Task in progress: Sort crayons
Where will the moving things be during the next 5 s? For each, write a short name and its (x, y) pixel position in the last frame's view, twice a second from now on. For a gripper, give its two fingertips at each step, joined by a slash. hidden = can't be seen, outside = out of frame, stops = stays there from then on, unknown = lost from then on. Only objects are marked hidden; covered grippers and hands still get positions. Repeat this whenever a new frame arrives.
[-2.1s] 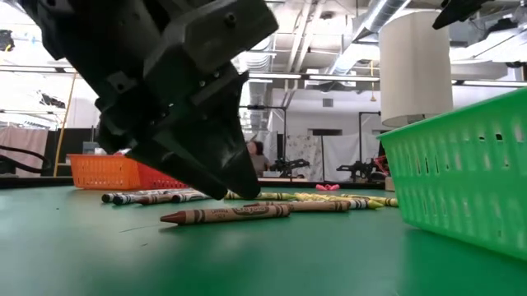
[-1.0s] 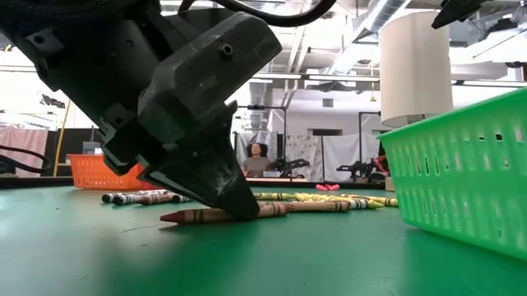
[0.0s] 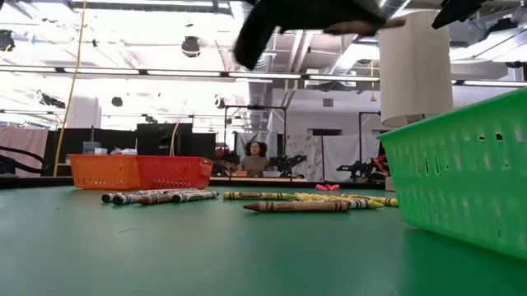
robot's left gripper: (385, 16)/(385, 16) outside outside outside outside outside outside outside outside outside outside
robot's right gripper: (433, 27)/(431, 30) (433, 27)/(431, 30) (434, 27)/(431, 31) (434, 27)/(431, 31) (435, 37)/(432, 40) (428, 32)/(426, 36) stops

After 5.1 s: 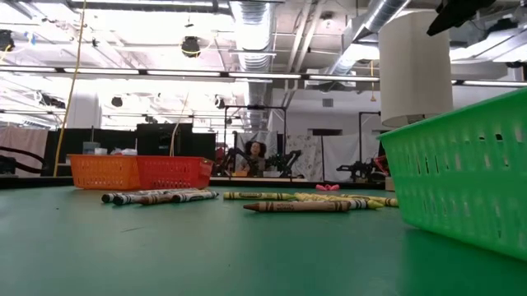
brown crayon: (169, 197) (169, 197) (169, 197) (169, 197) (169, 197) (170, 197) (230, 130) hidden hidden hidden hidden
black crayon: (195, 197) (195, 197) (195, 197) (195, 197) (195, 197) (207, 198) stops
robot's left gripper: outside (198, 85)/(211, 80) (169, 160)/(182, 157) (153, 190)/(165, 189) (153, 201)/(165, 201) (158, 200)/(159, 200) (212, 137)/(212, 137) (340, 30)/(340, 30) outside outside outside

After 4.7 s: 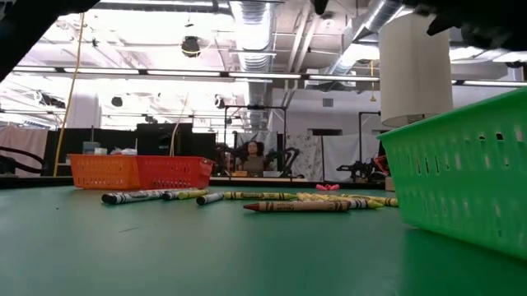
brown crayon: (297, 206) (297, 206) (297, 206) (297, 206) (297, 206) (297, 206) (296, 206) (291, 206) (287, 206) (282, 206) (281, 206)
robot's left gripper: outside outside outside outside outside (299, 119)/(309, 116) (286, 186)/(293, 188) (272, 205)/(279, 209) (287, 150)/(291, 150) (260, 207)/(261, 211) (254, 216)/(254, 217)

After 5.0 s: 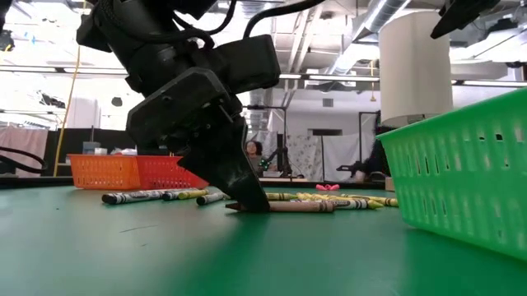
brown crayon: (281, 206) (311, 114) (341, 22) hidden hidden hidden hidden hidden hidden hidden hidden
robot's left gripper: (254, 216)/(254, 217) (270, 183)/(270, 183) (339, 14)/(339, 14) outside outside outside outside outside outside outside outside

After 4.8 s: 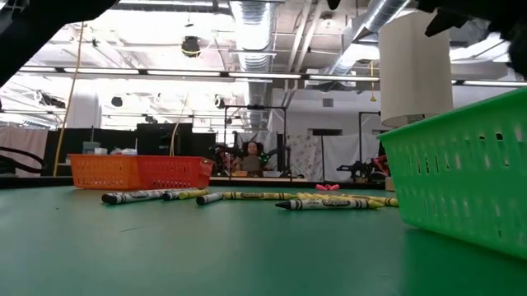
robot's left gripper: outside outside outside outside outside outside (184, 15)/(186, 13) (156, 105)/(158, 103) (150, 162)/(167, 156) (151, 167)/(168, 163) (149, 192)/(165, 191)

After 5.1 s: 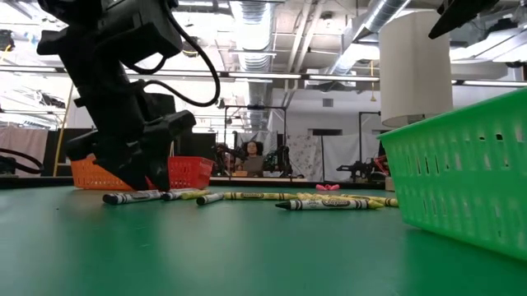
black crayon: (169, 192) (161, 193) (170, 163) (158, 128) (124, 104) (120, 121) (128, 134) (128, 148) hidden hidden hidden
black crayon: (138, 197) (138, 197) (148, 198) (155, 199) stops
black crayon: (133, 197) (133, 197) (140, 198) stops
black crayon: (183, 195) (182, 195) (192, 196) (198, 197) stops
yellow crayon: (195, 194) (199, 195) (209, 195) (216, 195) stops
robot's left gripper: (147, 194)/(164, 192) (149, 197)/(151, 196) (177, 169)/(177, 169) (162, 105)/(162, 105) (131, 100)/(131, 100) (126, 123)/(126, 123) (134, 125)/(134, 125) (127, 157)/(127, 157) (121, 164)/(127, 164) (126, 160)/(138, 159) (183, 122)/(192, 113)

